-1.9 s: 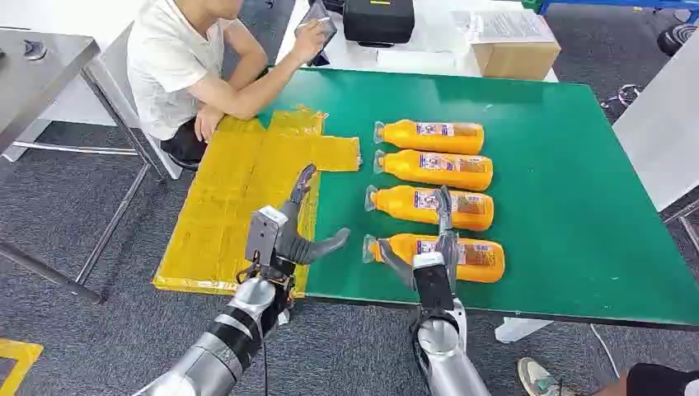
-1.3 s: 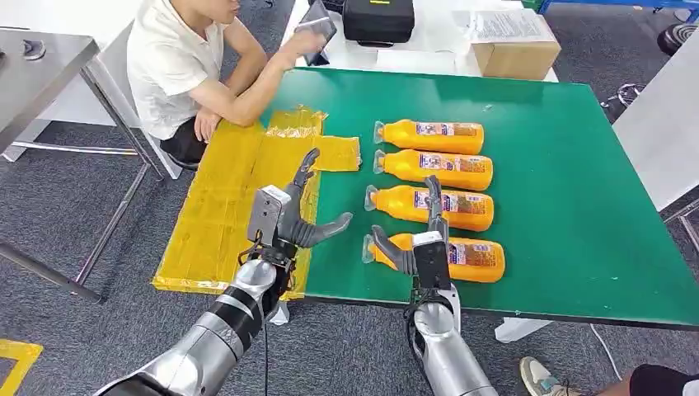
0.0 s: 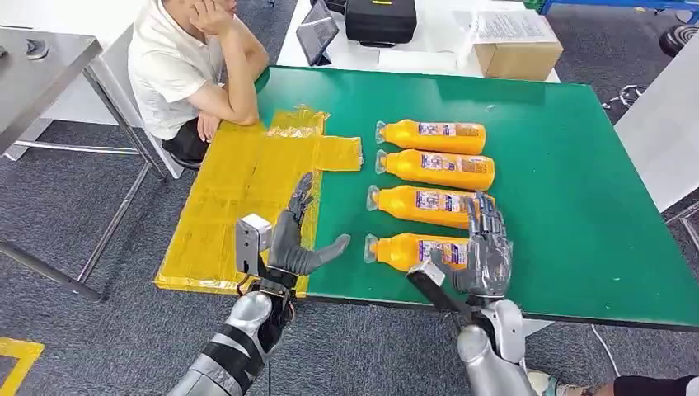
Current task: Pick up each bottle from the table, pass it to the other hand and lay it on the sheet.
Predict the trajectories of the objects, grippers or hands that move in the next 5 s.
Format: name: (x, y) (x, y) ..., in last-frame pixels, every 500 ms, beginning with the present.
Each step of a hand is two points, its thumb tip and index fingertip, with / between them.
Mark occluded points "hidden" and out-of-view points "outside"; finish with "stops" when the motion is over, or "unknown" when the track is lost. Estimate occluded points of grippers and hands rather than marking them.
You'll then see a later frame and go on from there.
left robot hand: (348, 236)/(310, 174) (351, 238)/(314, 176) (353, 240)/(317, 178) (355, 239)/(320, 177) stops
right robot hand: (434, 252)/(471, 197) (431, 251)/(464, 194) (429, 250)/(457, 191) (426, 254)/(449, 191) (424, 263)/(440, 193) (422, 272)/(430, 209) (423, 278)/(430, 219) (433, 276)/(445, 222) (443, 272)/(457, 226) (452, 270)/(469, 230) (454, 269)/(470, 233)

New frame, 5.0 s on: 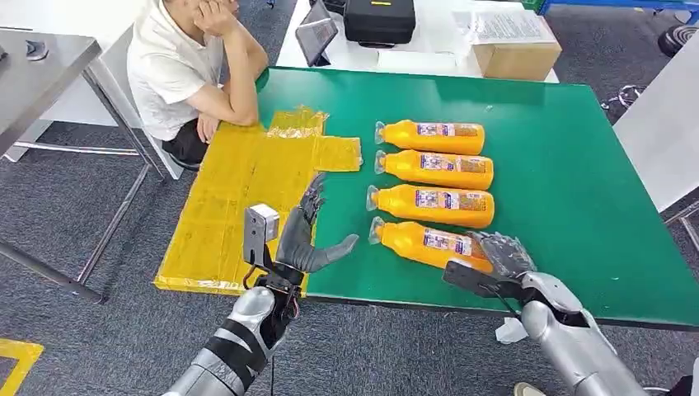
orange juice bottle: (439, 246) (404, 241) (369, 242) (333, 243) (300, 257) (300, 246) (278, 236) (259, 230) (248, 231) stops
orange juice bottle: (433, 206) (433, 206) (433, 206) (433, 206) (433, 206) (433, 206) (433, 206) (433, 206) (433, 206) (435, 210) (440, 230)
left robot hand: (356, 236)/(322, 174) (318, 257)/(277, 198) (324, 277)/(285, 217) (331, 296)/(293, 236) (335, 281)/(317, 202) (327, 268)/(321, 212) (301, 248)/(290, 203) (281, 238)/(267, 200) (269, 244)/(259, 205) (262, 248)/(255, 208) (267, 256)/(267, 203)
right robot hand: (454, 269)/(470, 233) (414, 288)/(434, 238) (382, 290)/(400, 237) (349, 293)/(366, 235) (330, 303)/(334, 241) (321, 315)/(324, 232) (317, 324)/(325, 238) (350, 311)/(380, 236) (440, 266)/(515, 221) (487, 238)/(593, 212) (481, 238)/(586, 213)
human hand (seated person's right) on the left: (212, 11)/(199, 3) (211, 10)/(198, 2) (212, 10)/(199, 2) (213, 10)/(201, 2) (215, 10)/(203, 2) (216, 10)/(204, 2) (231, 7)/(221, 1) (267, 39)/(260, 38) (338, 124)/(332, 134) (384, 188)/(380, 206) (389, 210)/(382, 230)
human hand (seated person's left) on the right: (218, 124)/(210, 140) (218, 124)/(210, 140) (218, 124)/(210, 140) (218, 124)/(210, 140) (218, 124)/(210, 140) (218, 124)/(210, 140) (219, 122)/(209, 139) (222, 121)/(211, 138) (229, 120)/(216, 137) (234, 120)/(221, 137) (237, 122)/(223, 138)
bystander's hand: outside outside outside outside outside outside outside (670, 200)/(666, 179) (653, 197)/(643, 175) (653, 198)/(638, 176) outside

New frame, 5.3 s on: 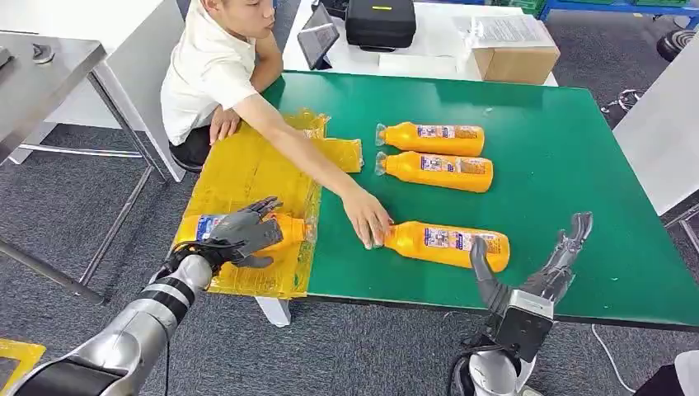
orange juice bottle: (245, 233) (246, 233) (240, 225) (265, 135) (274, 113) stops
orange juice bottle: (442, 244) (442, 244) (442, 244) (442, 244) (442, 243) (440, 237) (442, 228) (427, 231) (400, 241) (370, 245) (337, 255)
left robot hand: (271, 261)/(276, 200) (293, 256)/(292, 193) (305, 220)/(230, 155) (312, 229)/(235, 158) (358, 259)/(296, 177) (374, 267)/(321, 179) (377, 269)/(326, 180) (347, 260)/(291, 189) (313, 257)/(256, 209) (336, 298)/(307, 241) (337, 302)/(305, 244)
right robot hand: (478, 238)/(582, 214) (470, 241)/(570, 213) (438, 278)/(481, 226) (442, 280)/(476, 227) (446, 271)/(471, 218) (430, 260)/(456, 211) (441, 248)/(460, 212) (429, 256)/(447, 221) (402, 273)/(422, 231) (373, 279)/(393, 231) (339, 289)/(359, 240)
human hand (seated person's right) on the left: (391, 222)/(381, 242) (333, 176)/(333, 193) (247, 208)/(245, 231) (278, 123)/(276, 139) (292, 108)/(290, 124) (309, 154)/(305, 166) stops
human hand (seated person's left) on the right: (238, 123)/(224, 139) (237, 115)/(226, 131) (233, 121)/(220, 138) (223, 119)/(212, 136) (218, 116)/(208, 131) stops

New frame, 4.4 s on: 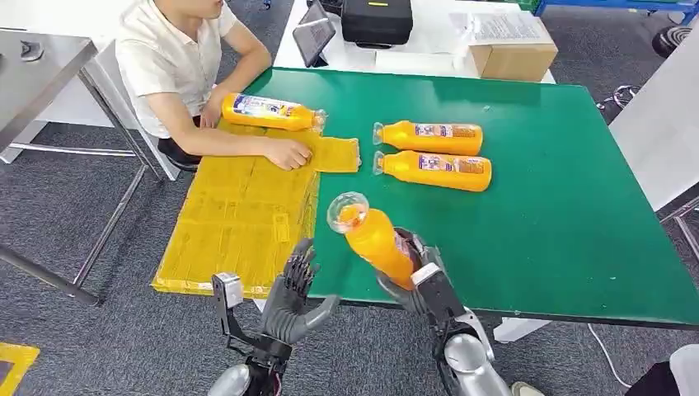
orange juice bottle: (377, 243) (343, 253) (315, 259) (307, 254) (299, 247) (268, 231) (244, 216) (257, 220) (269, 228) (272, 231) (275, 234)
orange juice bottle: (436, 168) (436, 168) (436, 168) (436, 168) (436, 168) (436, 168) (436, 168) (435, 169) (435, 182) (437, 211) (440, 241)
left robot hand: (335, 298)/(308, 241) (337, 301)/(306, 244) (336, 301)/(305, 240) (324, 290)/(310, 219) (325, 280)/(309, 224) (309, 247)/(267, 218) (283, 226)/(214, 201) (280, 232)/(244, 197) (274, 245)/(280, 202) (278, 255)/(291, 205) (282, 265)/(301, 208)
right robot hand: (380, 277)/(400, 230) (346, 287)/(366, 238) (318, 294)/(337, 244) (314, 291)/(330, 241) (309, 292)/(326, 238) (291, 306)/(311, 237) (285, 325)/(303, 244) (289, 328)/(306, 243) (287, 324)/(315, 238) (290, 321)/(323, 237) (293, 318)/(331, 235)
human hand (seated person's right) on the left: (310, 151)/(305, 164) (310, 151)/(305, 164) (310, 151)/(305, 164) (310, 151)/(305, 164) (310, 151)/(305, 164) (310, 151)/(305, 164) (336, 146)/(331, 161) (380, 147)/(376, 164) (390, 170)/(384, 188) (390, 197)/(383, 216) (390, 223)/(381, 243)

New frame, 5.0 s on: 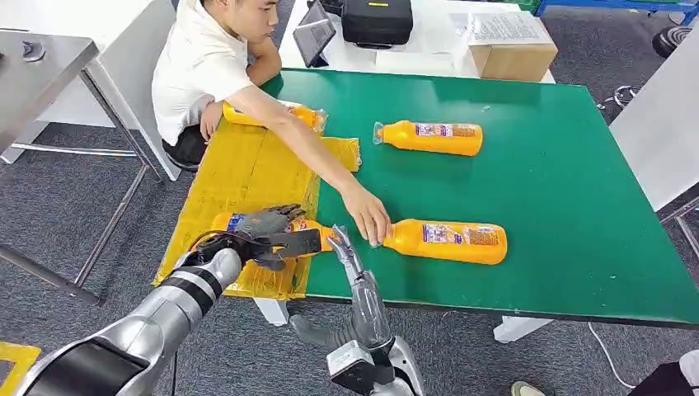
orange juice bottle: (275, 234) (277, 236) (278, 237) (257, 172) (258, 143) stops
orange juice bottle: (440, 241) (440, 241) (440, 241) (440, 241) (440, 241) (440, 241) (440, 241) (440, 239) (440, 236) (439, 233) (435, 225)
left robot hand: (282, 265)/(301, 208) (304, 247)/(299, 181) (326, 229)/(296, 153) (324, 209)/(276, 131) (275, 224)/(214, 164) (275, 233)/(214, 172) (287, 239)/(229, 173) (298, 243)/(244, 174) (310, 246)/(260, 175) (321, 248)/(275, 176) (325, 250)/(282, 178)
right robot hand: (293, 318)/(331, 235) (297, 317)/(336, 234) (302, 316)/(341, 233) (292, 327)/(322, 252) (443, 301)/(474, 246) (471, 287)/(498, 235) (468, 277)/(490, 224) (460, 268)/(479, 216) (447, 258)/(466, 211) (435, 249)/(453, 206) (434, 243)/(449, 205)
human hand (seated person's right) on the left: (390, 223)/(381, 243) (357, 216)/(349, 236) (324, 209)/(317, 229) (260, 160)/(246, 183) (254, 170)/(245, 183) stops
human hand (seated person's left) on the right: (220, 121)/(209, 140) (222, 116)/(211, 134) (223, 110)/(213, 128) (223, 107)/(212, 124) (206, 20)/(198, 23) (242, 34)/(235, 39) (291, 75)/(284, 85) (311, 92)/(305, 104) (311, 94)/(306, 106) stops

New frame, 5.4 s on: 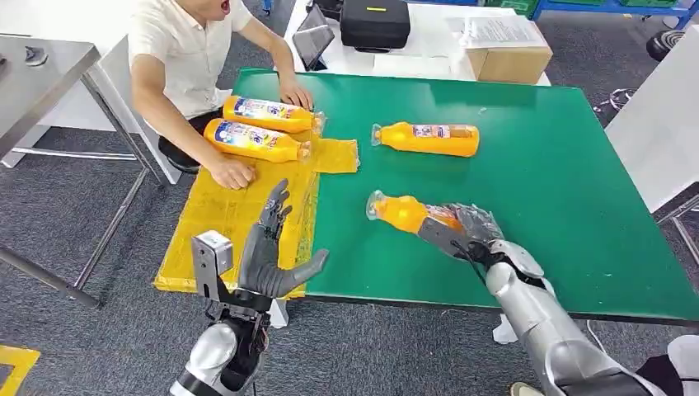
orange juice bottle: (431, 219) (349, 214) (311, 226) (292, 240) (281, 241) (276, 233) (254, 228) (205, 205) (227, 218) (255, 225) (270, 226)
orange juice bottle: (427, 138) (430, 137) (430, 137) (430, 137) (430, 137) (430, 137) (433, 138) (434, 212) (435, 235) stops
left robot hand: (327, 252)/(286, 180) (328, 287)/(300, 232) (334, 279)/(306, 232) (314, 255)/(273, 202) (303, 240)/(263, 193) (299, 231)/(268, 198) (275, 220)/(239, 192) (241, 214)/(216, 173) (261, 228)/(255, 189) (286, 238)/(290, 201) (299, 243)/(308, 206)
right robot hand: (435, 238)/(448, 206) (369, 241)/(367, 196) (339, 254)/(332, 205) (312, 276)/(314, 226) (294, 288)/(301, 226) (281, 294)/(291, 212) (294, 288)/(328, 205) (437, 287)/(539, 176) (522, 302)/(626, 177) (511, 303)/(603, 176) (494, 301)/(579, 175)
human hand (seated person's right) on the left: (255, 174)/(246, 186) (256, 171)/(247, 183) (256, 171)/(247, 183) (256, 171)/(247, 183) (277, 155)/(269, 168) (314, 128)/(306, 145) (384, 122)/(374, 140) (393, 197)/(380, 215) (396, 145)/(389, 162) (387, 114)/(383, 129) (379, 104)/(376, 117)

